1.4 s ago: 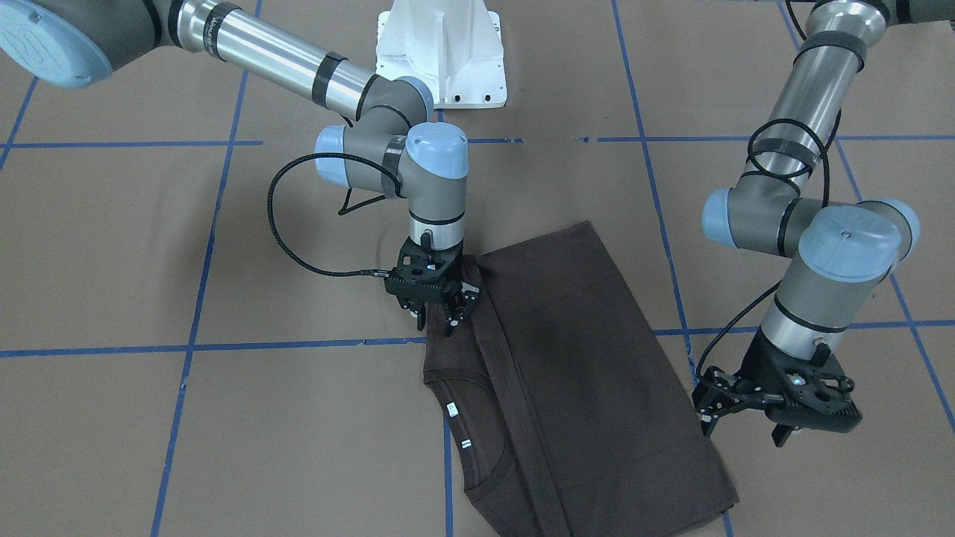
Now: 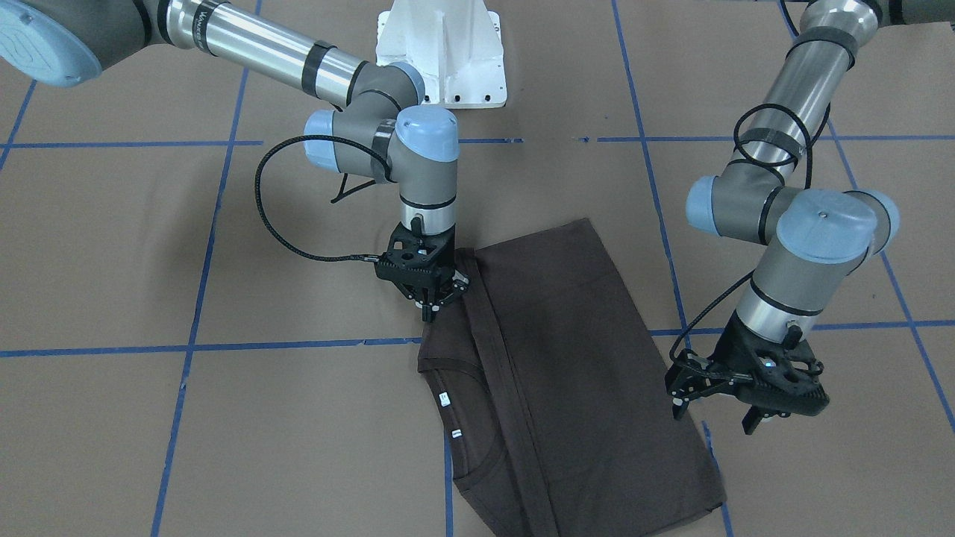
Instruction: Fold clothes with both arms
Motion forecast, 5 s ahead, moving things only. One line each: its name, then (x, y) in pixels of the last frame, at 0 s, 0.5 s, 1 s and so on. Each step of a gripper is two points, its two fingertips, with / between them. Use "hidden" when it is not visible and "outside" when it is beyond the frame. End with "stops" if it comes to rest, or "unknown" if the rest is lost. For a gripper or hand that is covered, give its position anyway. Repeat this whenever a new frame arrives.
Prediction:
dark brown T-shirt: (566, 391) (522, 354) (478, 317) (443, 288) stops
robot's left gripper: (745, 430)/(680, 417) (696, 388)/(637, 372) (681, 375)/(623, 359) stops
robot's right gripper: (431, 319)/(431, 319) (400, 246)/(399, 246) (359, 204)/(358, 204) (348, 199)/(340, 199) (375, 179)/(332, 185) (403, 154)/(358, 165) (399, 156)/(371, 164) (398, 157)/(376, 163) (408, 148)/(382, 157) (406, 150)/(386, 156) (396, 156)/(395, 156)

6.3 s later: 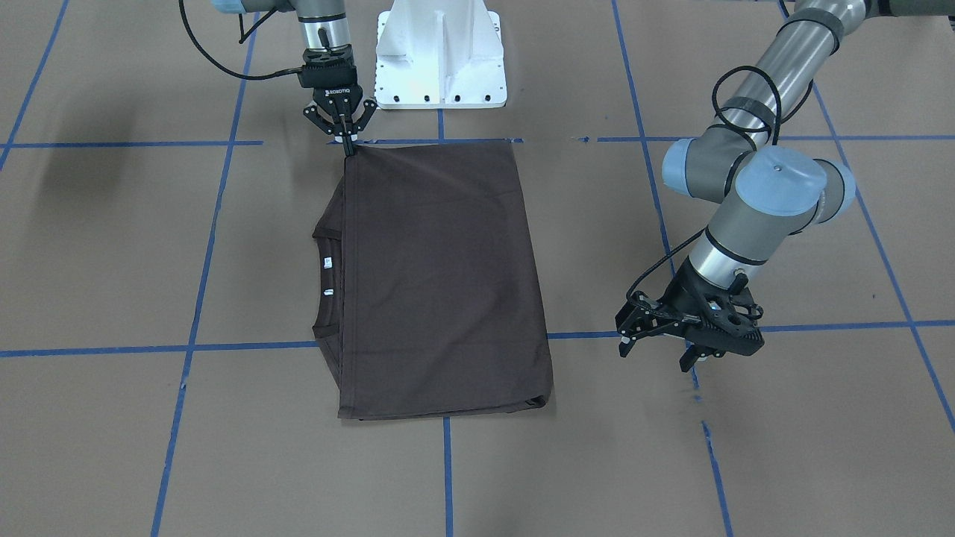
robot's left gripper: (679, 367)/(623, 353) (673, 364)/(618, 351) (609, 306)/(559, 294) (553, 194)/(511, 185) (523, 150)/(493, 151) (511, 143)/(488, 146) (511, 144)/(487, 146) (510, 145)/(487, 148) (510, 148)/(488, 150) (508, 148)/(488, 150) (496, 149)/(495, 149)
robot's right gripper: (352, 155)/(351, 155) (370, 143)/(341, 147) (395, 121)/(349, 133) (387, 136)/(344, 144) (378, 152)/(336, 157) stops

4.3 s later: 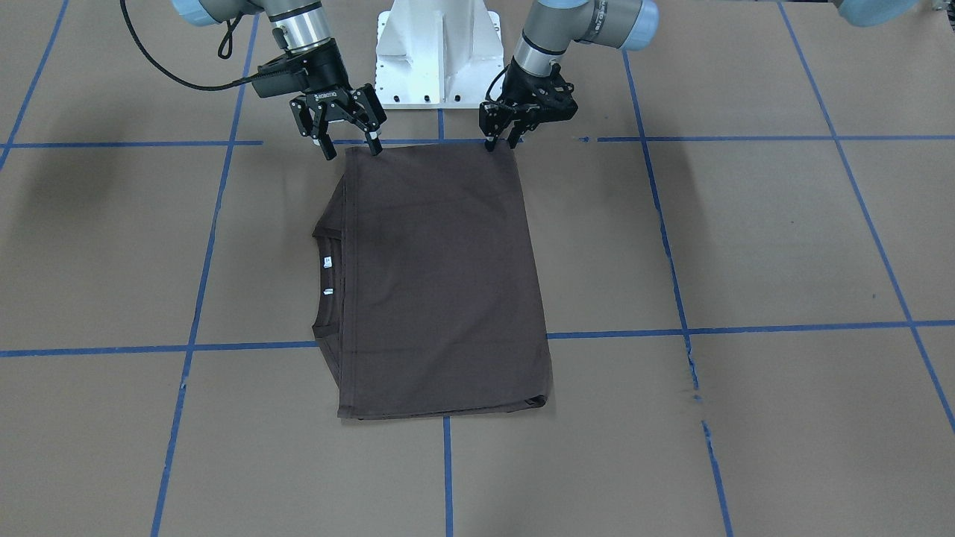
robot's left gripper: (509, 148)/(488, 150) (498, 149)/(495, 149) (494, 147)/(493, 147) stops
robot's right gripper: (377, 154)/(335, 159) (376, 156)/(334, 160) (376, 168)/(336, 165) (371, 177)/(329, 168) (375, 177)/(335, 168) (380, 180)/(342, 171) (379, 179)/(343, 171) (379, 178)/(344, 170) (378, 179)/(347, 171) (378, 178)/(349, 170) (369, 178)/(357, 175)

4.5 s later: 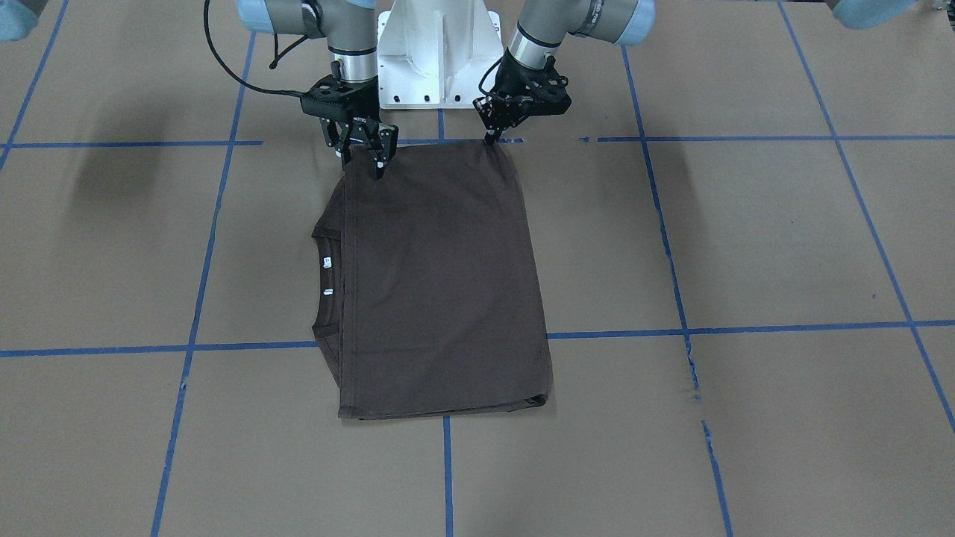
dark brown T-shirt: (436, 283) (437, 275) (439, 266) (441, 255) (445, 232) (449, 238) (454, 267) (455, 272) stops
robot's left gripper: (490, 144)/(489, 144) (489, 144)/(488, 144) (488, 141)/(487, 141) (492, 84)/(491, 84) (504, 61)/(503, 61) (518, 142)/(516, 142) (537, 216)/(536, 216) (548, 257)/(547, 257) (550, 271)/(548, 271) (587, 276)/(543, 275) (598, 277)/(545, 274)
robot's right gripper: (378, 178)/(349, 170) (370, 178)/(357, 174) (366, 175)/(364, 174) (374, 143)/(371, 142) (369, 109)/(366, 109) (380, 164)/(377, 164) (394, 260)/(391, 259) (398, 306)/(395, 305) (400, 309)/(391, 306) (440, 284)/(395, 278) (458, 253)/(407, 255)

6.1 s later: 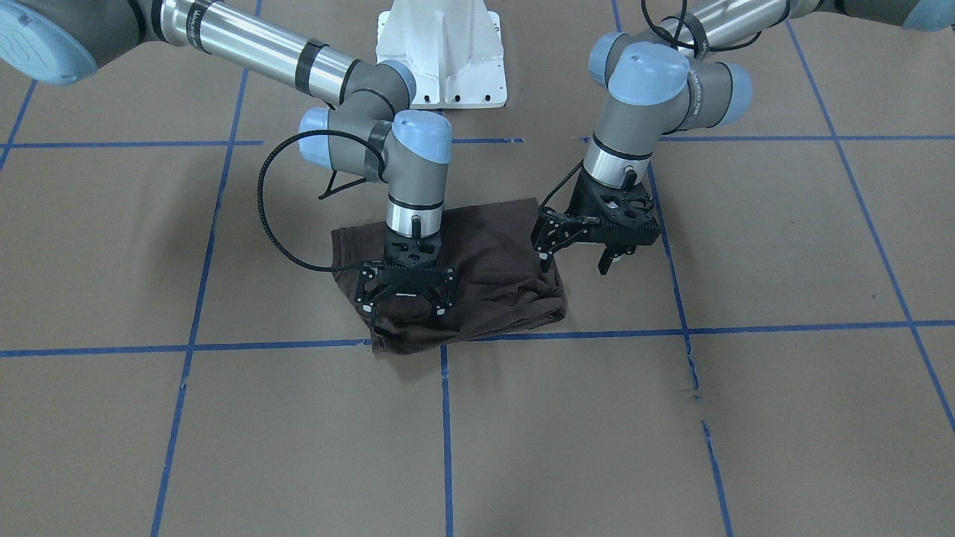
robot's left gripper: (599, 273)/(546, 271) (599, 267)/(546, 265) (565, 268)/(515, 270) (546, 265)/(498, 269) (566, 298)/(518, 305) (637, 350)/(585, 359) (650, 363)/(594, 369) (641, 346)/(584, 347) (732, 297)/(668, 292) (886, 251)/(816, 240) outside/(896, 219)
robot's right gripper: (432, 321)/(378, 319) (407, 394)/(347, 386) (392, 384)/(327, 380) (376, 366)/(312, 365) (375, 366)/(311, 365) (374, 366)/(310, 365) (374, 363)/(311, 362) (357, 360)/(293, 360) (204, 324)/(132, 334) outside outside

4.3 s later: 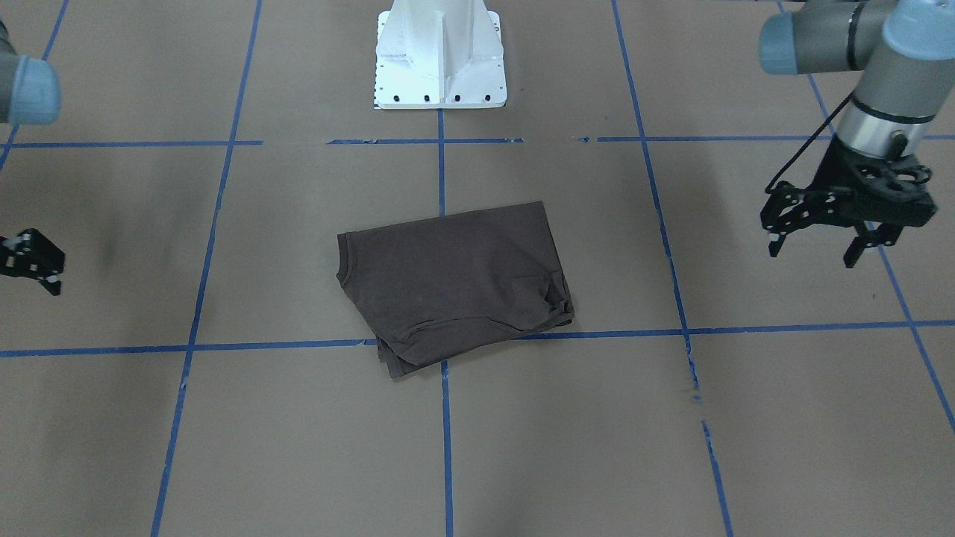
robot's left gripper: (838, 266)/(769, 256) (936, 236)/(867, 229) outside/(929, 195) outside outside stops
robot's right gripper: (64, 294)/outside outside outside stops

